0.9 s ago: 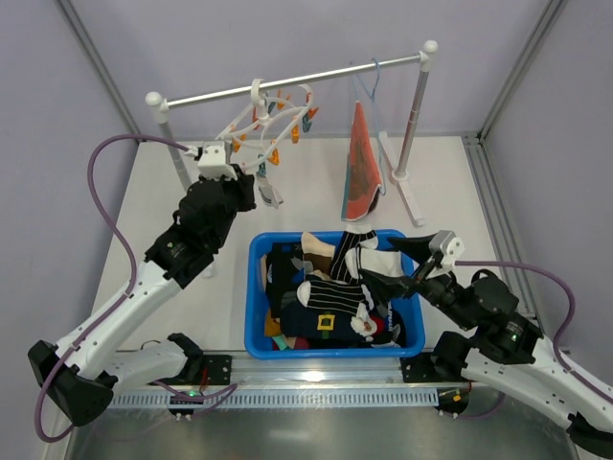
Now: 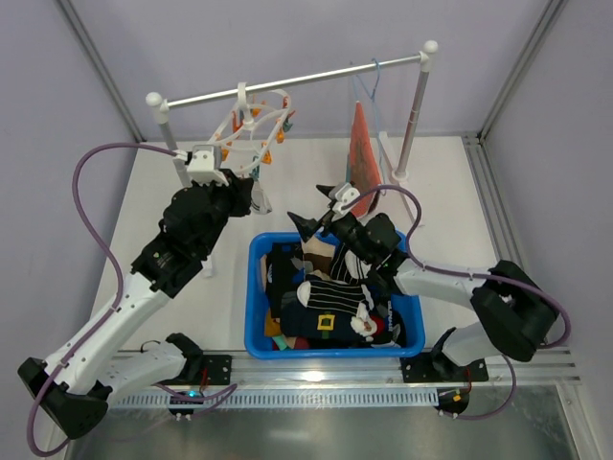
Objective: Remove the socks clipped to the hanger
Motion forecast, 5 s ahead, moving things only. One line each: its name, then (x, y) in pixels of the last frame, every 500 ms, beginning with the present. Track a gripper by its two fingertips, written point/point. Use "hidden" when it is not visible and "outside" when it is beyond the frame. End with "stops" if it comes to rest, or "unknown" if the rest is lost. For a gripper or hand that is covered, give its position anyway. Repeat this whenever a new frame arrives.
white sock with black stripes: (261, 197) (264, 197) (265, 199) (268, 208) (261, 217) (266, 226) (278, 215) (300, 200) (296, 198) (292, 206) (296, 217)
round white clip hanger: (252, 130) (250, 130) (248, 129) (245, 129) (249, 138) (249, 141) (251, 145) (255, 146) (250, 141) (253, 145) (256, 148)
robot's left gripper: (244, 179)/(251, 179) (247, 180)/(253, 180) (248, 181)/(254, 181) (229, 184)/(266, 184) (226, 188)/(260, 192) (239, 192)/(271, 200) (230, 192)/(261, 200) (228, 195)/(260, 203) (229, 195)/(260, 205) (255, 196)/(282, 211) (269, 193)/(289, 212)
robot's right gripper: (289, 212)/(316, 186) (267, 222)/(287, 195) (255, 202)/(264, 189) (260, 211)/(261, 210) (250, 228)/(251, 226) (250, 231)/(251, 229) (270, 224)/(271, 222) (313, 197)/(315, 195) (313, 192)/(315, 190) (300, 209)/(302, 208) (296, 224)/(297, 222)

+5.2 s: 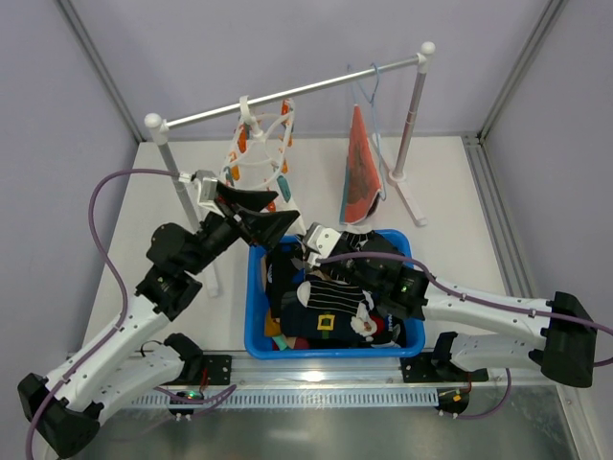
white sock with black stripes: (298, 222) (298, 228) (301, 234) (312, 240) (312, 244) (340, 239) (367, 243) (370, 254) (370, 266) (372, 277) (373, 277)
round white clip hanger: (259, 147) (268, 140) (276, 136) (274, 141) (266, 140) (261, 141) stops
robot's left gripper: (276, 192)/(296, 209) (277, 187)/(300, 201) (275, 189)/(299, 202) (275, 187)/(298, 203) (273, 188)/(295, 203) (268, 189)/(290, 203) (243, 209)/(270, 214) (203, 245)/(236, 240) (198, 250)/(231, 245) stops
robot's right gripper: (295, 229)/(296, 228) (296, 233)/(297, 231) (298, 239)/(299, 237) (307, 245)/(308, 243) (304, 250)/(305, 248) (330, 246)/(332, 244) (366, 249)/(369, 247) (360, 271)/(377, 264) (356, 271)/(392, 259) (378, 254)/(414, 248) (381, 246)/(418, 243)

